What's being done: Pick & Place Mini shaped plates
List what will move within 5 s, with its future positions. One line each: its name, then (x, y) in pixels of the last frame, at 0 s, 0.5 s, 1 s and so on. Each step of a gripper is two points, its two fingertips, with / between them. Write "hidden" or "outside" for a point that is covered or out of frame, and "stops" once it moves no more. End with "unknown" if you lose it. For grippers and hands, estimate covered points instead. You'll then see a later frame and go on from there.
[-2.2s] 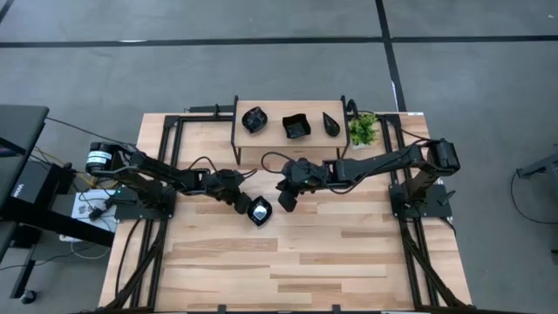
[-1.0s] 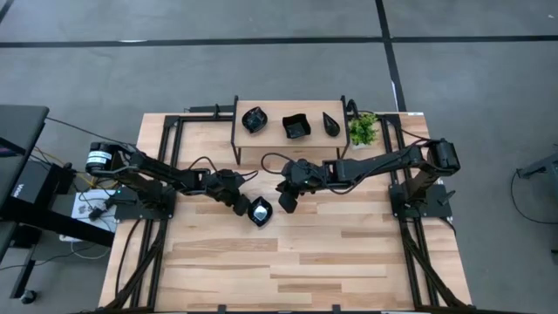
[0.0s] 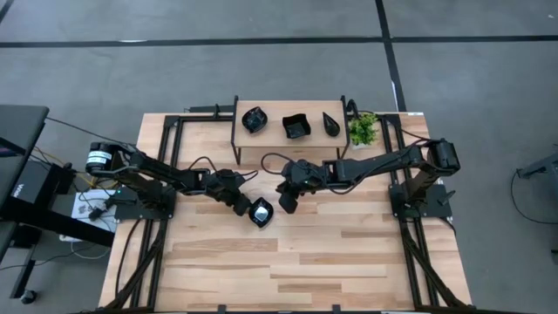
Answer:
robot's left gripper: (251, 205)/(252, 206) (250, 204)/(254, 207) (251, 202)/(254, 205) (251, 205)/(254, 208) (252, 207)/(255, 210) (254, 207)/(256, 208) (257, 206)/(258, 207) (259, 203)/(259, 203) (258, 194)/(260, 201) (257, 198)/(259, 205) (257, 200)/(259, 208)
robot's right gripper: (276, 191)/(277, 189) (276, 192)/(277, 189) (276, 192)/(277, 189) (276, 192)/(277, 189) (276, 192)/(277, 189) (276, 192)/(277, 189) (279, 190)/(280, 187) (286, 178)/(287, 176) (284, 191)/(285, 188) stops

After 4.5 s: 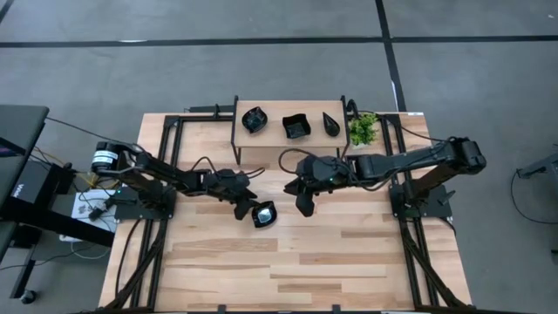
black leaf-shaped mini plate: (264, 214) (264, 214) (264, 214) (264, 214) (264, 216) (261, 220) (265, 218) (267, 201) (255, 145) (252, 120) (254, 117)
robot's left gripper: (257, 198)/(259, 205) (257, 200)/(259, 208) (257, 204)/(258, 210) (256, 205)/(258, 211) (257, 209)/(258, 212) (258, 211)/(258, 211) (261, 210)/(261, 210) (262, 193)/(262, 193) (246, 134)/(246, 134) (242, 116)/(242, 116) (242, 114)/(242, 114)
robot's right gripper: (284, 191)/(285, 188) (284, 191)/(285, 188) (284, 191)/(285, 188) (284, 191)/(285, 188) (284, 191)/(285, 188) (284, 191)/(285, 188) (284, 191)/(285, 189) (288, 188)/(289, 185) (295, 173)/(296, 170) (293, 175)/(294, 171) (299, 164)/(300, 161)

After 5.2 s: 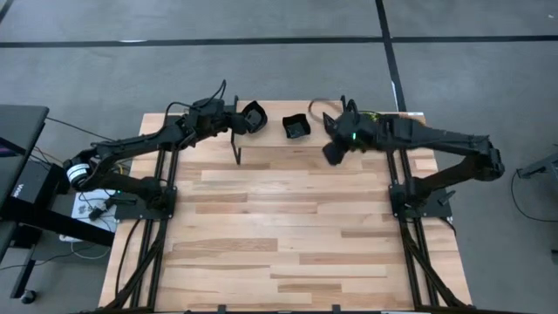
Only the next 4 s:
robot's left gripper: (242, 115)/(242, 115) (242, 115)/(242, 115) (242, 115)/(243, 115) (242, 115)/(244, 115) (237, 119)/(239, 121) (224, 160)/(224, 163) (219, 174)/(219, 177) stops
robot's right gripper: (328, 139)/(329, 138) (334, 137)/(334, 137) (334, 134)/(335, 134) (334, 134)/(335, 133) (328, 131)/(329, 130) (336, 159)/(336, 157) (346, 183)/(346, 182) stops

